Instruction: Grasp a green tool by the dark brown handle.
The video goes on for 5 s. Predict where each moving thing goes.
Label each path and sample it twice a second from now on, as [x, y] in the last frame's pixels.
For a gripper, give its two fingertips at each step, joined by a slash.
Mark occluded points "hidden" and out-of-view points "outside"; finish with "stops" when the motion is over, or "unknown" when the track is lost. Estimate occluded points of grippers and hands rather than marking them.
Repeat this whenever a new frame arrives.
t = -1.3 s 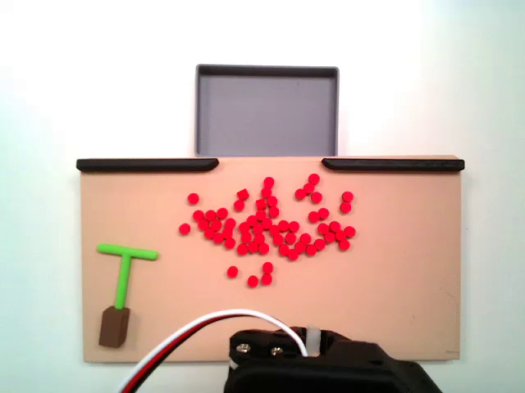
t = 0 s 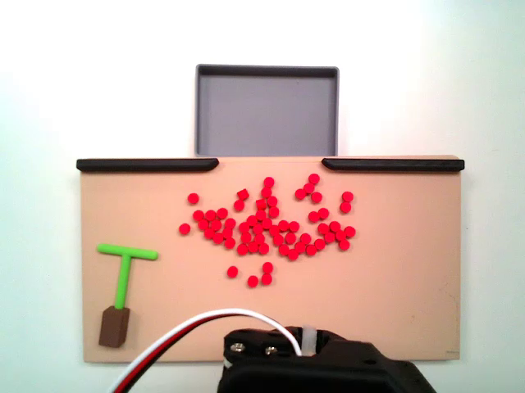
black robot gripper: [306, 330]/[313, 330] [288, 329]/[296, 329] [215, 334]/[223, 335] [146, 338]/[153, 338] [112, 342]/[119, 343] [117, 358]/[124, 359] [110, 351]/[118, 352] [106, 344]/[113, 345] [102, 335]/[110, 336] [56, 328]/[113, 336] [72, 331]/[125, 339]

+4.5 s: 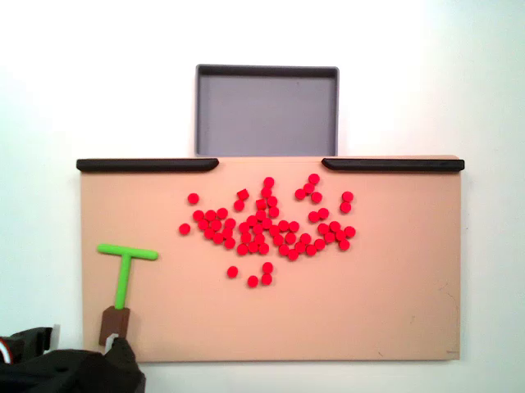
green T-shaped tool with brown handle: [121, 293] [121, 293] [121, 293] [121, 293] [120, 293] [117, 293] [120, 294] [126, 295] [127, 299] [188, 313] [299, 311]
black robot gripper: [56, 328]/[113, 336] [72, 331]/[125, 339] [85, 332]/[135, 340] [90, 328]/[138, 335] [94, 325]/[139, 330] [97, 321]/[138, 326] [103, 320]/[136, 324] [108, 322]/[133, 325] [110, 327]/[136, 329] [175, 345]/[206, 343] [286, 343]/[317, 343]

